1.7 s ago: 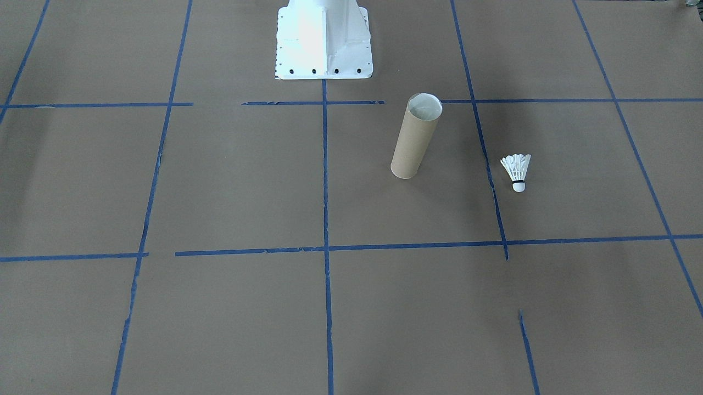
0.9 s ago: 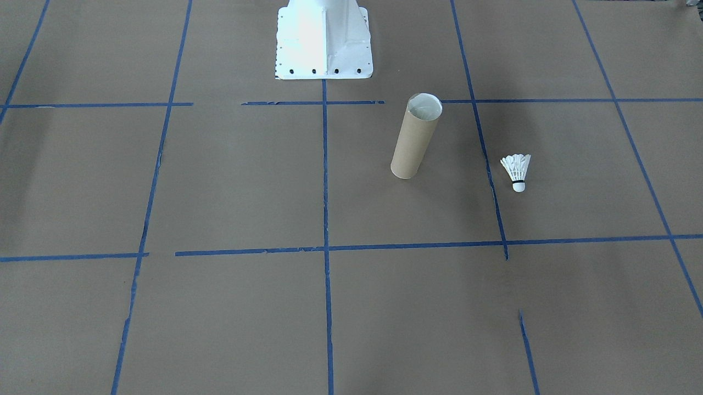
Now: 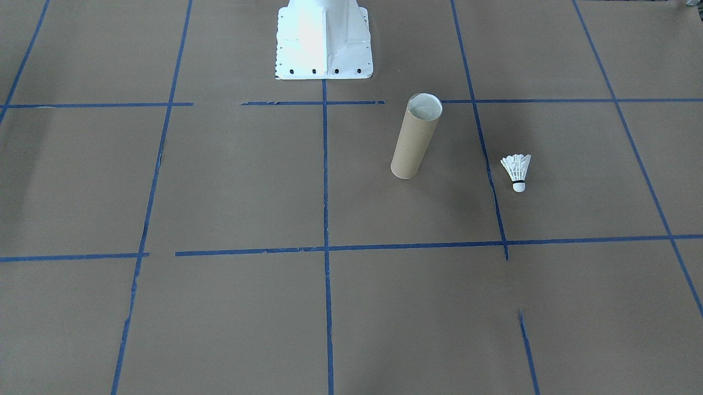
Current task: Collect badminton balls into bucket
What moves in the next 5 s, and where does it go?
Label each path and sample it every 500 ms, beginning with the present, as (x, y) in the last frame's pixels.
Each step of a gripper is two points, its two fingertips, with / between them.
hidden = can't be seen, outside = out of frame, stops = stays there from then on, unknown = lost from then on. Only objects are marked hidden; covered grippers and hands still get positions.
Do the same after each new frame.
white badminton shuttlecock: (517, 171) (517, 171) (517, 171) (517, 171) (517, 171) (517, 171) (524, 170) (532, 168) (537, 163) (534, 149) (532, 135)
black robot gripper: outside outside (563, 158)/(566, 149) (532, 155)/(535, 146) (518, 158)/(520, 149) (519, 165)/(520, 158) (525, 162)/(526, 157) (532, 159)/(533, 154) (536, 152)/(537, 147) (531, 137)/(532, 133) (527, 122)/(527, 118)

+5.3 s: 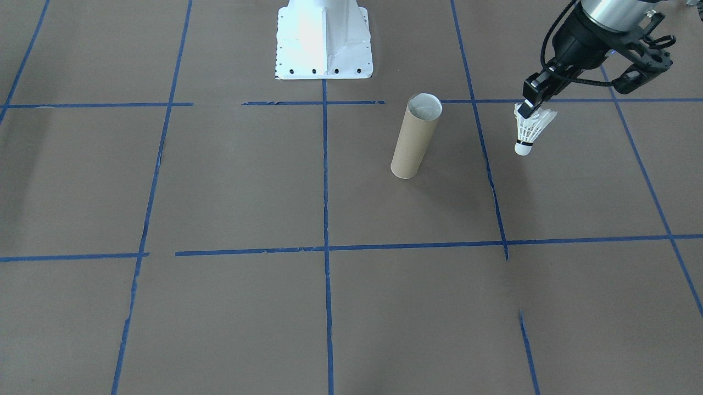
white badminton shuttlecock: (531, 127) (492, 100) (461, 82) (447, 86) (434, 90) (428, 102) (424, 111) stops
black robot gripper: (524, 114)/(524, 110) (482, 88)/(480, 85) (449, 70)/(446, 68) (437, 75)/(433, 72) (425, 79)/(421, 77) (422, 80)/(415, 81) (420, 80)/(411, 83) outside outside outside outside

